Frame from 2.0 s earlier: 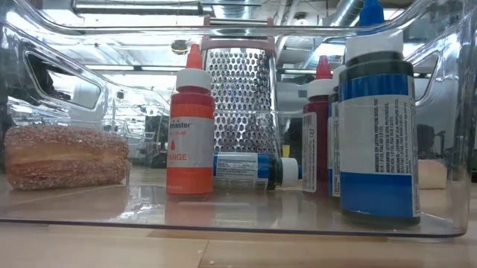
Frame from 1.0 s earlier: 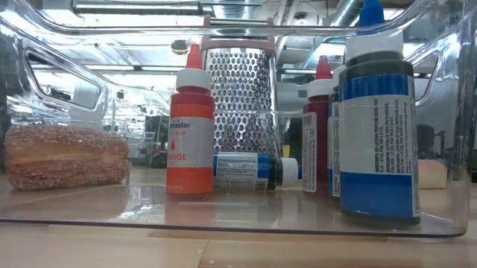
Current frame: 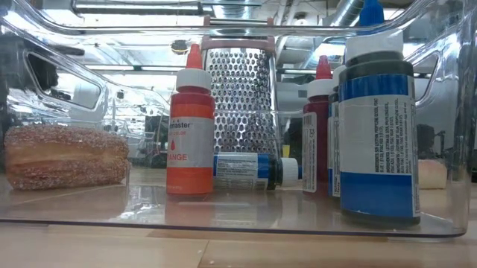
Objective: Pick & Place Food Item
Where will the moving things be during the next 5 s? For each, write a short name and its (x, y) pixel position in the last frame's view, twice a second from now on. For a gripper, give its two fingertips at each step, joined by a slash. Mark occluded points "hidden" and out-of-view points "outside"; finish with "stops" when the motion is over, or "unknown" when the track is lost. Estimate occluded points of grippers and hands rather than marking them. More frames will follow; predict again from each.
robot's left gripper: outside outside outside outside outside outside outside outside outside outside (227, 1)/(227, 1)

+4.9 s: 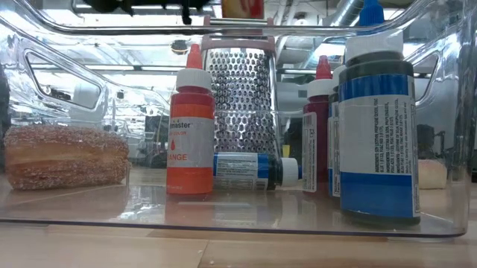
robot's left gripper: outside (221, 52)/(221, 52) (221, 103)/(221, 103) (217, 111)/(217, 111) (218, 109)/(221, 104) (209, 38)/(210, 28) outside outside outside stops
robot's right gripper: outside outside outside outside outside outside (377, 19)/(391, 24) (359, 78)/(386, 80) (328, 101)/(350, 105) (325, 140)/(346, 141) (324, 152)/(345, 152)

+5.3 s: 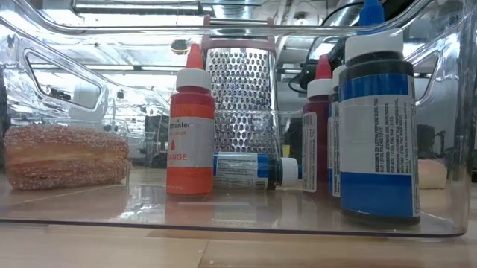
robot's right gripper: (323, 151)/(343, 152) (326, 155)/(346, 155) (319, 157)/(342, 159) (326, 168)/(348, 168) (320, 162)/(339, 163) (319, 155)/(336, 157) (317, 126)/(333, 133) outside/(336, 24) outside outside outside

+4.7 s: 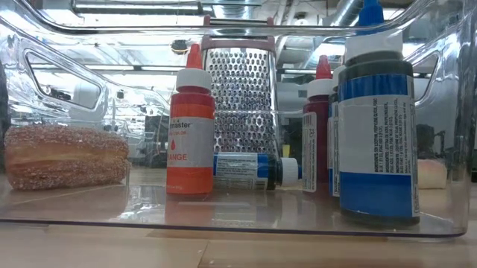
small tan pastry: hidden hidden hidden hidden hidden hidden hidden (165, 24) (154, 62) (139, 106) (126, 130)
robot's left gripper: outside outside outside outside outside outside outside outside (150, 56)/(163, 54) (137, 98)/(151, 102) (121, 124)/(132, 132)

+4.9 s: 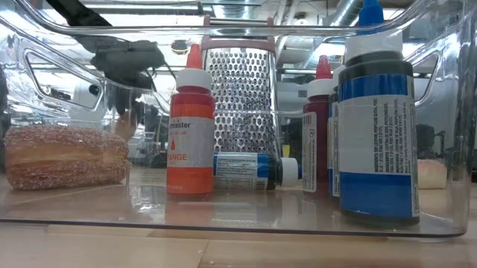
small tan pastry: (126, 128) (128, 140) (131, 151) (131, 154) stops
robot's left gripper: (123, 120)/(135, 128) (119, 130)/(128, 142) (116, 111)/(130, 125) (135, 98)/(146, 92) (122, 87)/(105, 63) (80, 131)/(35, 123) (60, 145)/(22, 149) (62, 114)/(40, 105) (58, 108)/(70, 79) (37, 141)/(64, 115) (34, 163)/(65, 145)

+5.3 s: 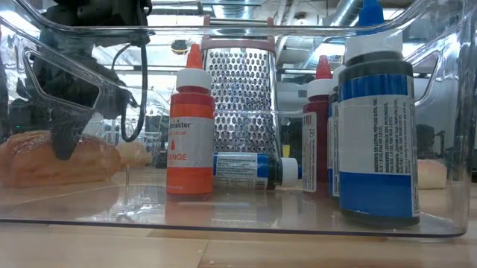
sugar-coated pastry: (58, 159) (57, 158) (94, 119) (138, 77) (133, 92) (119, 110) (116, 118) (116, 122) (108, 132) (93, 147) (93, 149)
robot's left gripper: (29, 170)/(60, 155) (18, 180)/(42, 171) (76, 141)/(89, 127) (148, 85)/(157, 71) (129, 105)/(140, 101) (106, 123)/(119, 124) (105, 123)/(124, 124) (105, 122)/(124, 124) (105, 121)/(126, 124) (108, 118)/(129, 121) (134, 93)/(152, 79)

